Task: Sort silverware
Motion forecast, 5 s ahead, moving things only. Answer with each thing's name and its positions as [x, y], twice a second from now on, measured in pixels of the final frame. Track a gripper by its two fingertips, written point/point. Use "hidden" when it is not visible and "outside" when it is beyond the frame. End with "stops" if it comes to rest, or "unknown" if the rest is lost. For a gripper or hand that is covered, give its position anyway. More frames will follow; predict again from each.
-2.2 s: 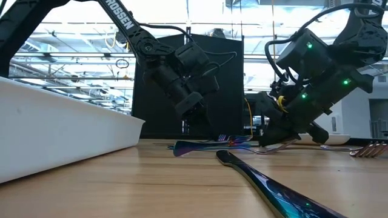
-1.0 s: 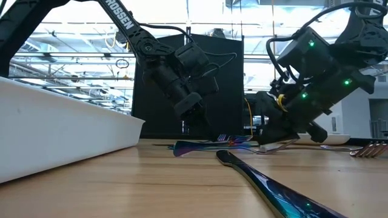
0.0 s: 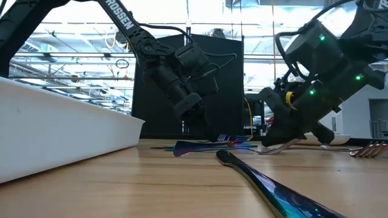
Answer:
robot's left gripper: [217, 134]/[217, 134] [219, 133]/[219, 133] [219, 132]/[220, 132] [219, 133]/[219, 133] [220, 119]/[222, 118] [219, 123]/[222, 123] [218, 129]/[222, 130] [215, 138]/[218, 140] [213, 150]/[216, 152] [213, 151]/[214, 152] [214, 141]/[215, 142]
robot's right gripper: [264, 142]/[264, 142] [255, 134]/[255, 134] [252, 143]/[252, 143] [259, 151]/[259, 151] [261, 153]/[261, 153] [262, 154]/[262, 154] [262, 154]/[262, 154] [262, 154]/[262, 154] [262, 154]/[262, 154] [262, 154]/[262, 154] [260, 130]/[260, 130]

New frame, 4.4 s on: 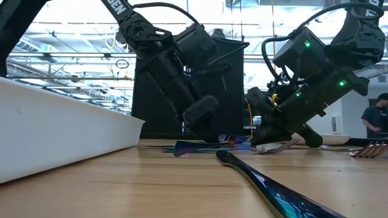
robot's left gripper: [213, 151]/[214, 152] [214, 145]/[215, 146] [214, 137]/[215, 138] [217, 134]/[218, 134] [215, 129]/[216, 129] [213, 120]/[214, 121] [213, 124]/[216, 125] [210, 138]/[213, 140] [209, 143]/[210, 145] stops
robot's right gripper: [262, 154]/[262, 154] [263, 140]/[263, 140] [261, 127]/[261, 127] [257, 122]/[257, 122] [241, 119]/[246, 122] [250, 128]/[250, 128] [249, 145]/[249, 145] [255, 152]/[255, 152] stops

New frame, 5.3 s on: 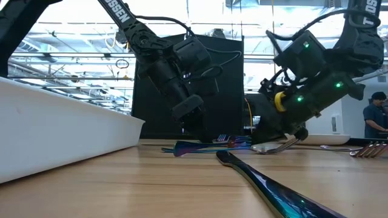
robot's left gripper: [210, 144]/[210, 144] [213, 139]/[213, 139] [215, 128]/[216, 128] [213, 129]/[213, 129] [211, 130]/[212, 130] [205, 135]/[206, 135] [208, 133]/[210, 133] [208, 133]/[209, 133] [208, 134]/[208, 134] [204, 135]/[204, 135] [201, 140]/[202, 140]
robot's right gripper: [250, 143]/[250, 143] [243, 126]/[243, 126] [228, 125]/[230, 126] [230, 128]/[231, 129] [241, 135]/[241, 135] [247, 141]/[247, 141] [250, 151]/[250, 151] [250, 152]/[250, 152] stops

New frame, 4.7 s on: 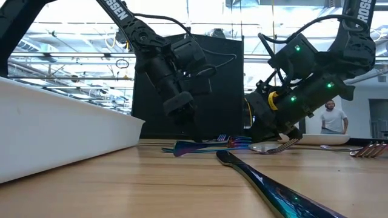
robot's left gripper: [202, 136]/[203, 136] [201, 140]/[202, 141] [201, 141]/[202, 141] [202, 141]/[202, 141] [208, 136]/[208, 136] [209, 136]/[209, 136] [206, 124]/[207, 124] [195, 100]/[195, 99] [198, 85]/[198, 85] [203, 79]/[203, 78] [210, 107]/[212, 106]
robot's right gripper: [252, 153]/[252, 153] [252, 153]/[252, 153] [251, 153]/[251, 153] [251, 151]/[251, 151] [249, 137]/[249, 137] [242, 128]/[242, 128] [240, 129]/[240, 129] [228, 122]/[228, 122] [229, 127]/[229, 127] [236, 126]/[236, 126] [245, 137]/[245, 137]

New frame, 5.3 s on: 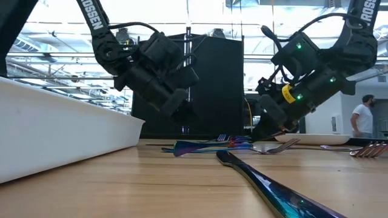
iridescent table knife: [199, 145] [199, 145] [199, 144] [199, 144] [199, 145] [202, 145] [205, 146] stops
robot's left gripper: [210, 124]/[212, 125] [206, 128]/[208, 128] [205, 138]/[207, 138] [203, 140]/[206, 141] [203, 141]/[204, 141] [206, 139]/[206, 139] [215, 131]/[215, 130] [215, 130]/[215, 130] [214, 131]/[217, 130] [214, 132]/[217, 132] [212, 135]/[214, 135]
robot's right gripper: [249, 139]/[249, 139] [251, 143]/[251, 143] [251, 144]/[251, 144] [252, 145]/[252, 145] [248, 141]/[248, 141] [241, 128]/[241, 128] [238, 125]/[238, 125] [222, 115]/[223, 115] [226, 121]/[227, 121] [241, 130]/[241, 130] [252, 138]/[252, 138]

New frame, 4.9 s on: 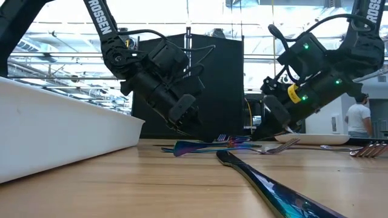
robot's left gripper: [213, 135]/[215, 134] [212, 140]/[214, 140] [211, 142]/[212, 142] [210, 142]/[212, 143] [208, 145]/[209, 145] [210, 144]/[210, 144] [217, 138]/[218, 138] [225, 123]/[225, 123] [214, 127]/[214, 126] [217, 125]/[219, 123] [208, 134]/[210, 133]
robot's right gripper: [251, 138]/[251, 138] [255, 141]/[255, 141] [258, 145]/[258, 145] [256, 145]/[256, 145] [254, 142]/[254, 142] [245, 127]/[245, 127] [246, 133]/[246, 133] [237, 125]/[237, 125] [231, 126]/[231, 126] [231, 127]/[231, 127] [225, 131]/[225, 130]

